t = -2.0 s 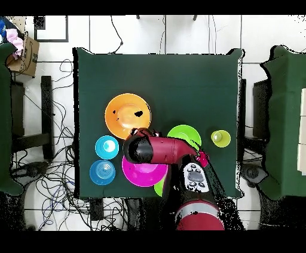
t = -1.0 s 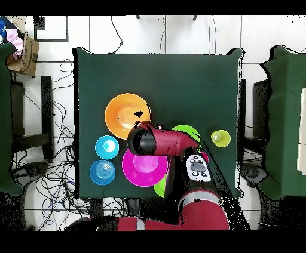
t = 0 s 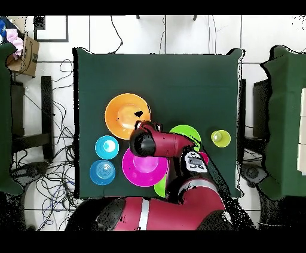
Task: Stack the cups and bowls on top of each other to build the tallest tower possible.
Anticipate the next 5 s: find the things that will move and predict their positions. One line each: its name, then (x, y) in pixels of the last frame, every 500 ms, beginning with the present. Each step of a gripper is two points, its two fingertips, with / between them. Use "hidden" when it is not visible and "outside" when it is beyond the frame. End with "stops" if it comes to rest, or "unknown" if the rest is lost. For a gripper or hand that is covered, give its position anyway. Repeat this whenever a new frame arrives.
orange bowl: (128, 116) (130, 116) (132, 119) (129, 114) (130, 114) (131, 113) (137, 125) (143, 135) (149, 141) (160, 142) (167, 146)
gripper: (146, 121)/(154, 122) (145, 121)/(154, 123) (146, 119)/(153, 120) (147, 117)/(149, 117) (147, 117)/(150, 117) (149, 117)/(149, 117) (157, 126)/(157, 126) (166, 139)/(166, 139) (170, 146)/(170, 146) (184, 146)/(184, 146) (191, 148)/(191, 148)

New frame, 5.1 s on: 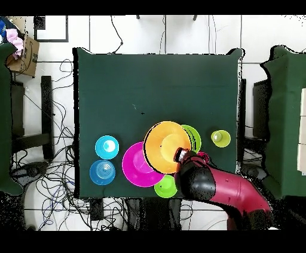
orange bowl: (168, 147) (163, 149) (163, 147) (169, 148) (175, 146) (171, 148) (167, 153) (169, 153) (172, 151) (175, 149) (175, 145)
gripper: (189, 150)/(189, 150) (182, 152)/(182, 152) (183, 151)/(183, 151) (191, 147)/(191, 147) (198, 147)/(198, 147) (192, 149)/(192, 149) (188, 152)/(188, 152) (190, 153)/(190, 153) (194, 150)/(194, 150) (195, 149)/(195, 149) (195, 145)/(195, 145)

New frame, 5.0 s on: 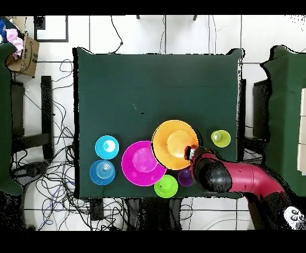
orange bowl: (175, 145) (178, 141) (179, 142) (181, 147) stops
gripper: (195, 146)/(195, 146) (197, 142)/(197, 142) (198, 143)/(198, 143) (193, 143)/(202, 144) (194, 142)/(203, 143) (202, 136)/(211, 138) (205, 132)/(215, 134) (201, 131)/(211, 133) (186, 132)/(197, 134) (164, 134)/(175, 135) (135, 143)/(146, 143)

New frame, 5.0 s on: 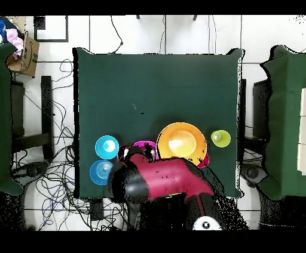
translucent blue cup: (102, 172) (102, 172) (102, 172) (102, 172) (102, 172) (102, 172) (102, 172) (103, 171) (104, 169) (104, 168) (102, 163)
light blue cup: (107, 147) (107, 147) (107, 147) (107, 147) (107, 147) (107, 147) (107, 147) (107, 147) (108, 145) (108, 144) (108, 138)
gripper: (135, 143)/(146, 143) (103, 155)/(114, 157) (92, 162)/(102, 165) (104, 166)/(113, 169) (109, 169)/(117, 173) (110, 169)/(117, 173) (112, 168)/(119, 172) (114, 167)/(121, 170) (116, 168)/(118, 169) (117, 168)/(118, 168) (115, 165)/(115, 165)

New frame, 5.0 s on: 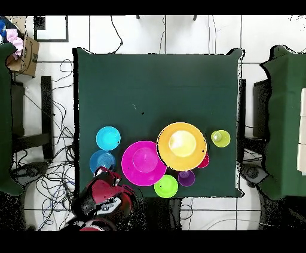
translucent blue cup: (102, 163) (98, 160) (112, 156) (142, 154) (161, 152) (170, 149) (175, 149) (177, 147) (177, 145) stops
gripper: (115, 165)/(115, 165) (112, 165)/(112, 165) (127, 162)/(127, 162) (158, 160)/(158, 160) (176, 157)/(176, 157) (183, 151)/(183, 151) (189, 151)/(189, 151) (191, 150)/(191, 150) (190, 145)/(190, 145) (190, 144)/(190, 144) (189, 143)/(192, 144)

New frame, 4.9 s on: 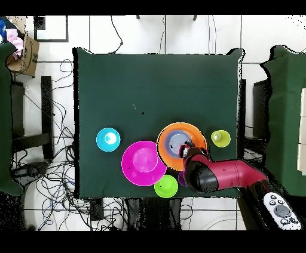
gripper: (190, 143)/(191, 143) (186, 142)/(195, 144) (186, 142)/(195, 144) (189, 141)/(198, 143) (194, 142)/(203, 144) (198, 141)/(207, 144) (189, 148)/(199, 150) (179, 160)/(189, 163) (173, 168)/(183, 172) (158, 179)/(168, 181) (154, 182)/(164, 184)

